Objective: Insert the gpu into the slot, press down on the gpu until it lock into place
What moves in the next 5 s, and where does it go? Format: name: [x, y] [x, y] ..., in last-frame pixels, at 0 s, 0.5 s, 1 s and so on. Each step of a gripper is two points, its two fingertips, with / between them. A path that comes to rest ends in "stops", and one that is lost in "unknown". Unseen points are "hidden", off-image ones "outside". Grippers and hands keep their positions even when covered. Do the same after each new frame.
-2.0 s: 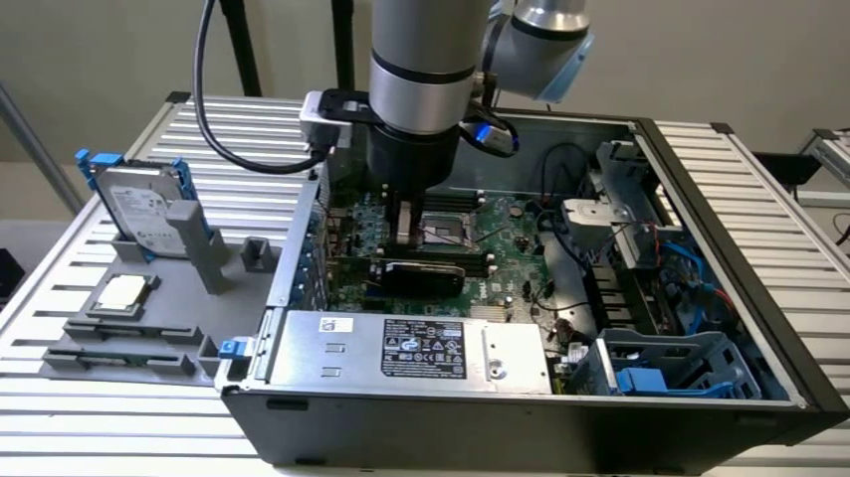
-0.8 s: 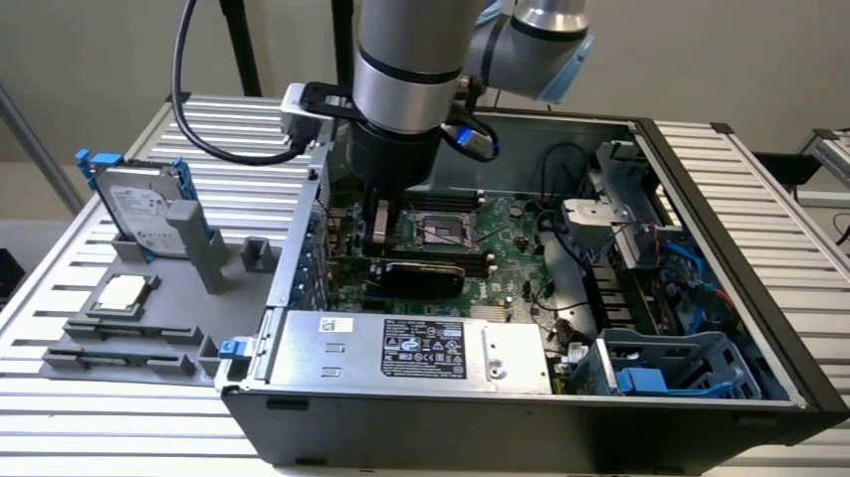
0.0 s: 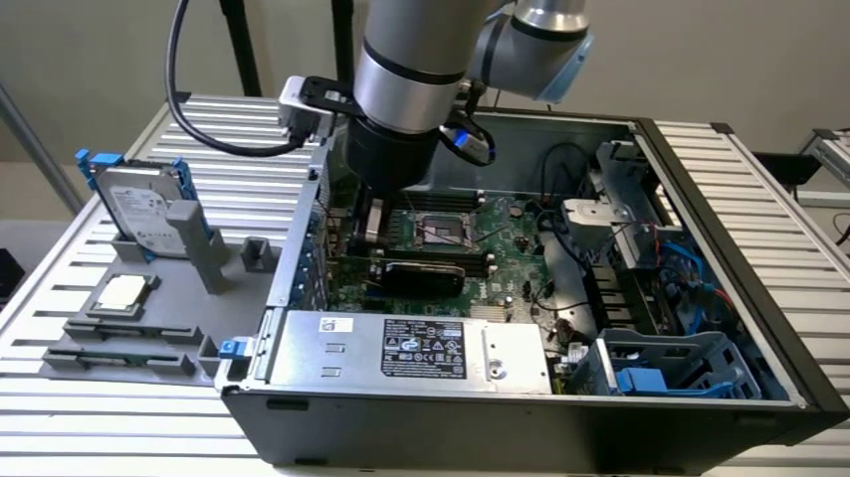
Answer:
gripper: [360, 249]/[360, 249] [355, 247]/[355, 247] [351, 246]/[351, 247] [346, 246]/[346, 247] [343, 246]/[343, 246] [340, 245]/[340, 245] [338, 244]/[338, 244] stops

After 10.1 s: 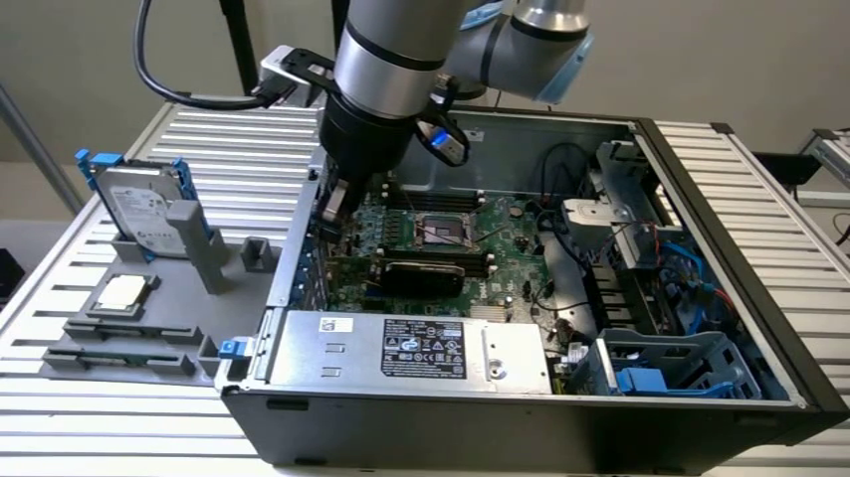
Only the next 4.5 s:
gripper: [332, 234]/[331, 235] [330, 236]/[330, 236] [329, 237]/[329, 237] [329, 235]/[329, 235] [333, 230]/[333, 231] [345, 228]/[345, 228] [357, 227]/[357, 227] [370, 227]/[370, 228] [380, 228]/[380, 229] [392, 232]/[392, 232]

